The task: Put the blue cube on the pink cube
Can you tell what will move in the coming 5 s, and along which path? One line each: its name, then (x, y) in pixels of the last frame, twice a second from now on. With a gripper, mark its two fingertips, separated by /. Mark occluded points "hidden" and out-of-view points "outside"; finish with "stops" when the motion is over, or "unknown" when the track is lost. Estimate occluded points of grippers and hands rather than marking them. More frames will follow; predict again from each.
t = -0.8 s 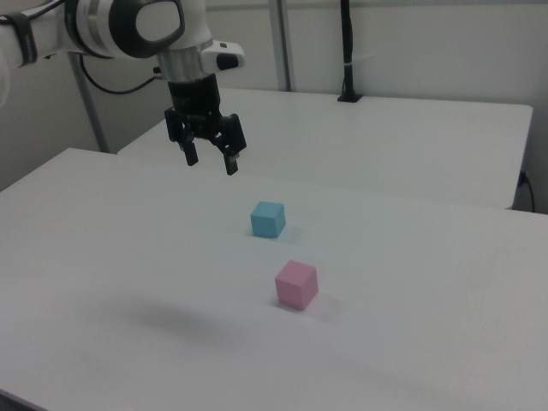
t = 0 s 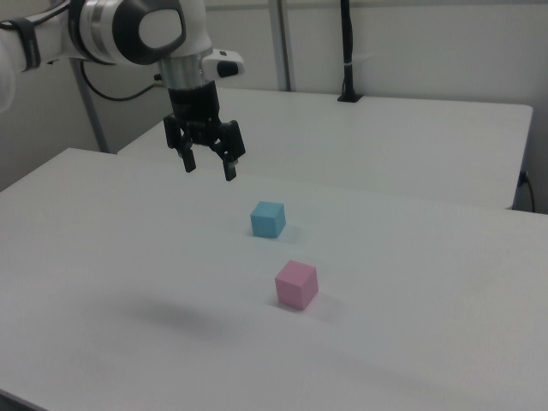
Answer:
blue cube: (268, 219) (269, 219) (270, 219) (271, 218) (270, 217) (268, 215) (266, 213) (266, 213) (267, 215) (268, 211) (271, 192)
gripper: (229, 177)/(193, 170) (272, 184)/(238, 177) (272, 210)/(240, 205) (283, 215)/(252, 212) (272, 207)/(242, 205) (287, 199)/(256, 197) (285, 203)/(254, 201) (284, 204)/(254, 203) (282, 214)/(251, 212) (277, 223)/(256, 222) (281, 190)/(260, 188)

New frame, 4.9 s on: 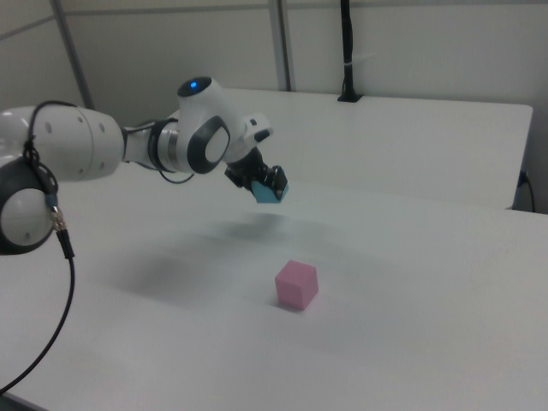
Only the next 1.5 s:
blue cube: (270, 187) (278, 211) (287, 235) (296, 258)
gripper: (278, 199)/(258, 198) (289, 214)/(264, 211) (297, 265)/(272, 262) (307, 271)/(281, 267)

